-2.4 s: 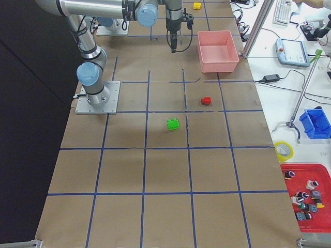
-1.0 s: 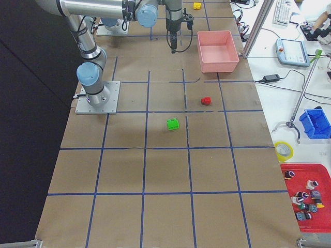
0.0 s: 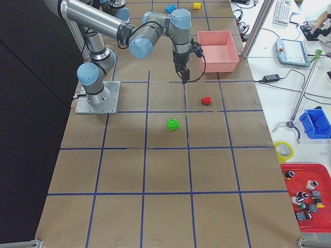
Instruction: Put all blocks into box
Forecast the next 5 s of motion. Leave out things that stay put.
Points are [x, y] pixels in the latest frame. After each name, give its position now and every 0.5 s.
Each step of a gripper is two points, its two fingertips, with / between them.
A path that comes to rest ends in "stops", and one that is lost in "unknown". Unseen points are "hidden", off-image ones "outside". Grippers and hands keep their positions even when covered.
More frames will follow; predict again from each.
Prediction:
green block: [173, 124] [173, 124] [173, 124] [173, 124] [173, 124] [173, 124] [173, 124] [173, 124] [175, 123] [184, 110] [193, 98]
robot's left gripper: outside outside outside outside outside/[177, 0] [172, 5]/[181, 6] [171, 5]/[179, 7] [169, 7]/[177, 9] [167, 8]/[176, 10] stops
robot's right gripper: [179, 73]/[185, 84] [186, 99]/[193, 110] [180, 113]/[186, 125] [174, 114]/[179, 126] [172, 117]/[177, 129] [172, 118]/[177, 130] [172, 118]/[177, 130] [173, 121]/[176, 129] [175, 124]/[176, 127] [177, 124]/[178, 126] [186, 113]/[187, 115]

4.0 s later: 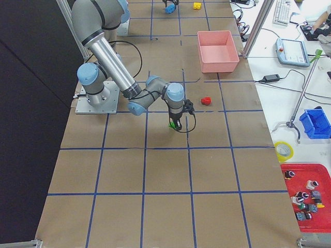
green block: [174, 125] [183, 112] [192, 99] [201, 86] [216, 48] [218, 48] [218, 53] stops
robot's left gripper: [167, 8]/[176, 10] [167, 8]/[175, 10] [167, 9]/[175, 11] [167, 9]/[176, 11] [171, 11]/[175, 12] [174, 9]/[176, 9] [176, 7]/[177, 7] [179, 4]/[179, 4] outside outside [208, 12]/[208, 12]
robot's right gripper: [175, 124]/[176, 127] [177, 124]/[178, 126] [184, 115]/[185, 117] [203, 88]/[204, 90] [220, 47]/[221, 49] [230, 33]/[231, 35] [226, 30]/[230, 38] [222, 31]/[228, 42] [213, 43]/[219, 54] [205, 70]/[209, 81] [204, 86]/[206, 97]

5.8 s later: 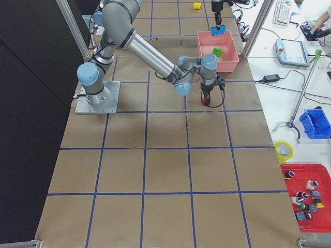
red block: [206, 101] [206, 99] [207, 98] [207, 97] hidden hidden hidden hidden [202, 48] stops
blue block: [218, 30] [219, 36] [220, 41] [220, 44] stops
robot's left gripper: [218, 31]/[219, 31] [224, 25]/[225, 29] [219, 4]/[221, 9] outside outside outside [198, 4]/[198, 8] [198, 7]/[198, 11] [198, 7]/[197, 11] [196, 9]/[196, 12] [197, 5]/[197, 8]
robot's right gripper: [205, 94]/[206, 105] [205, 95]/[206, 106] [205, 95]/[206, 103] [207, 95]/[207, 100] [209, 82]/[210, 86] [215, 45]/[217, 50] [216, 32]/[218, 37] [212, 29]/[217, 39] [210, 30]/[215, 42] [198, 32]/[202, 44] [186, 24]/[189, 36]

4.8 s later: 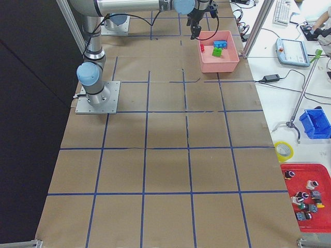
yellow block: hidden hidden hidden [216, 4] [216, 18] [216, 31] [212, 40] [209, 48] stops
robot's left gripper: [197, 7]/[196, 10] outside/[199, 2] outside [215, 6]/[217, 10] [214, 24]/[218, 27] [215, 31]/[220, 34] [213, 25]/[218, 30] [198, 11]/[200, 18] outside/[181, 6] outside outside
robot's right gripper: [189, 27]/[193, 39] [178, 21]/[182, 33] [167, 32]/[170, 43] [168, 37]/[168, 47] [168, 32]/[167, 43] stops

